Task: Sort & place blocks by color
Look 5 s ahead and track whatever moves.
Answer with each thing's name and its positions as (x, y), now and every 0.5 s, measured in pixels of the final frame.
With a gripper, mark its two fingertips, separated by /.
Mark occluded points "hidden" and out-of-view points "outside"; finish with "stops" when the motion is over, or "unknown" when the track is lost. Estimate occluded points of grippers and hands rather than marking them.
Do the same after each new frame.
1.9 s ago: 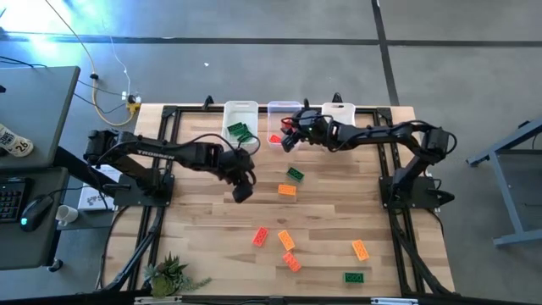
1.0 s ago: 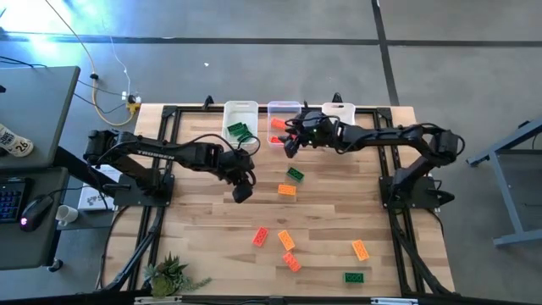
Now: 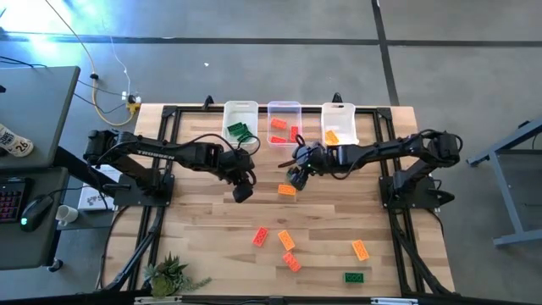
green block: (295, 175) hidden hidden hidden (286, 180) (279, 175) (274, 169) (273, 166) (268, 162) (257, 145) (246, 129)
robot's left gripper: (248, 178)/(252, 187) (250, 175)/(254, 184) (250, 174)/(254, 183) (259, 171)/(263, 180) (262, 168)/(267, 175) (264, 165)/(269, 171) (267, 163)/(272, 169) (268, 161)/(273, 166) (268, 160)/(270, 163) (252, 139)/(255, 142) (234, 123)/(238, 126)
robot's right gripper: (291, 170)/(296, 162) (292, 177)/(297, 169) (294, 181)/(300, 174) (295, 182)/(298, 177) (287, 187)/(289, 182) (279, 178)/(281, 173) (272, 173)/(274, 167) (270, 171)/(273, 165) (269, 171)/(275, 160) (269, 176)/(275, 164) (271, 185)/(277, 173)

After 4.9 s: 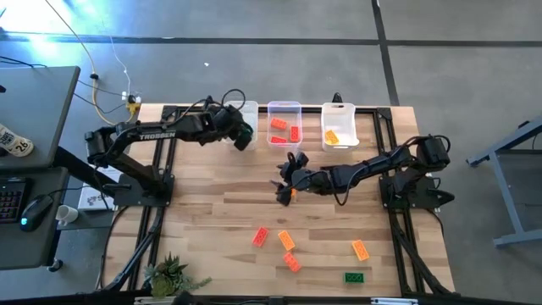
orange block: (287, 190) (287, 190) (287, 190) (287, 190) (287, 189) hidden hidden hidden (331, 135) (334, 133) (337, 132)
robot's left gripper: (235, 123)/(238, 126) (233, 122)/(238, 127) (235, 124)/(242, 131) (244, 136)/(249, 144) (249, 159)/(252, 168) (249, 164)/(253, 173) (250, 159)/(254, 168) (252, 159)/(256, 168) (252, 156)/(257, 165) (256, 152)/(260, 161) (252, 148)/(257, 157)
robot's right gripper: (270, 181)/(276, 168) (278, 201)/(283, 189) (285, 199)/(289, 186) (286, 195)/(290, 183) (288, 196)/(291, 187) (289, 192)/(291, 187) (304, 158)/(308, 153) (333, 132)/(339, 129) (341, 130)/(347, 127) (338, 136)/(344, 133) (337, 134)/(345, 129)

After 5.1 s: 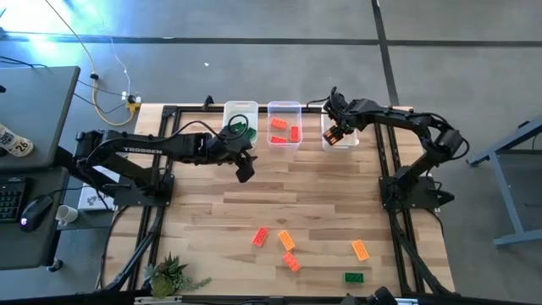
green block: (354, 277) (354, 277) (354, 277) (354, 277) (354, 277) hidden hidden hidden hidden hidden (282, 193)
robot's left gripper: (252, 148)/(257, 157) (252, 138)/(257, 147) (256, 146)/(259, 155) (255, 154)/(259, 163) (255, 155)/(259, 164) (255, 155)/(259, 163) (255, 154)/(259, 163) (255, 154)/(259, 163) (255, 157)/(260, 163) (259, 165)/(264, 171) (259, 167)/(264, 172)
robot's right gripper: (337, 134)/(345, 128) (332, 143)/(340, 137) (331, 177)/(339, 170) (341, 221)/(347, 211) (347, 251)/(351, 238) (354, 275)/(354, 260) (358, 286)/(358, 272) (358, 285)/(359, 271) (352, 276)/(353, 270) (309, 235)/(310, 229) (285, 193)/(285, 187)

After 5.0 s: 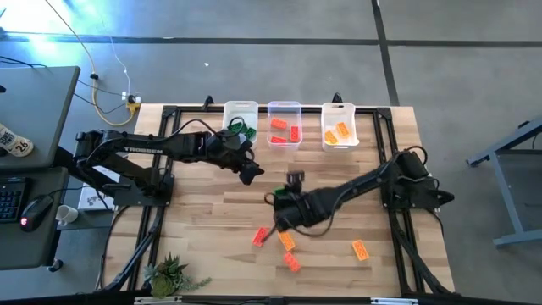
green block: (282, 193) (273, 173) (268, 166) (266, 162) (264, 159) (256, 149) (243, 125) (240, 124) hidden hidden (236, 120)
robot's left gripper: (259, 167)/(264, 172) (259, 166)/(264, 171) (259, 163)/(264, 168) (259, 158)/(264, 163) (260, 159)/(262, 161) (252, 147)/(255, 150) (237, 125)/(240, 128) (233, 121)/(238, 125) (232, 121)/(240, 127) (241, 134)/(249, 142) (248, 165)/(256, 173)
robot's right gripper: (285, 193)/(285, 187) (276, 175)/(276, 169) (269, 168)/(270, 162) (266, 165)/(267, 159) (265, 162)/(267, 157) (267, 174)/(275, 159) (266, 196)/(274, 181) (270, 216)/(279, 202) (281, 221)/(292, 207) (290, 222)/(301, 209) (296, 216)/(307, 203)

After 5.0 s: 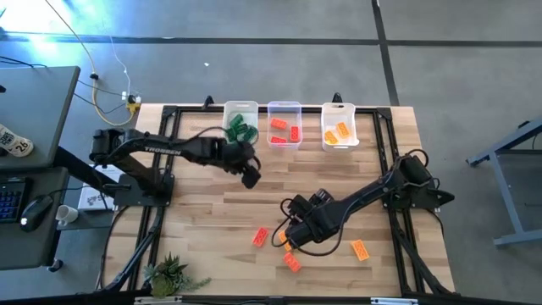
red block: (291, 262) (291, 262) (291, 262) (291, 262) (291, 262) (291, 262) (291, 262) hidden hidden (284, 191) hidden
robot's left gripper: (248, 165)/(256, 173) (246, 200)/(254, 208) (243, 214)/(251, 221) (245, 205)/(253, 214) (247, 196)/(255, 206) (247, 197)/(255, 206) (248, 195)/(255, 205) (248, 193)/(255, 203) (248, 193)/(255, 204) (248, 196)/(254, 208) (248, 198)/(252, 210)
robot's right gripper: (296, 216)/(307, 203) (295, 210)/(306, 197) (294, 210)/(306, 197) (288, 243)/(299, 230) (289, 266)/(299, 252) (287, 268)/(297, 254) (292, 263)/(301, 253) (301, 255)/(306, 250) (305, 245)/(309, 239) (288, 196)/(291, 190) (290, 148)/(293, 142)

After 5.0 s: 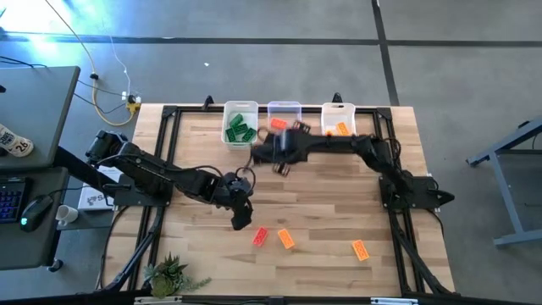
red block: hidden (286, 119) (289, 119) (285, 129) (277, 134) hidden hidden (275, 134) stops
robot's right gripper: (290, 148)/(293, 142) (290, 123)/(294, 119) (289, 117)/(296, 113) (287, 121)/(293, 116) (292, 128)/(299, 122) (292, 158)/(297, 150) (290, 182)/(292, 172) (289, 187)/(291, 176) (300, 190)/(302, 179) (336, 200)/(342, 190) (359, 217)/(367, 210)

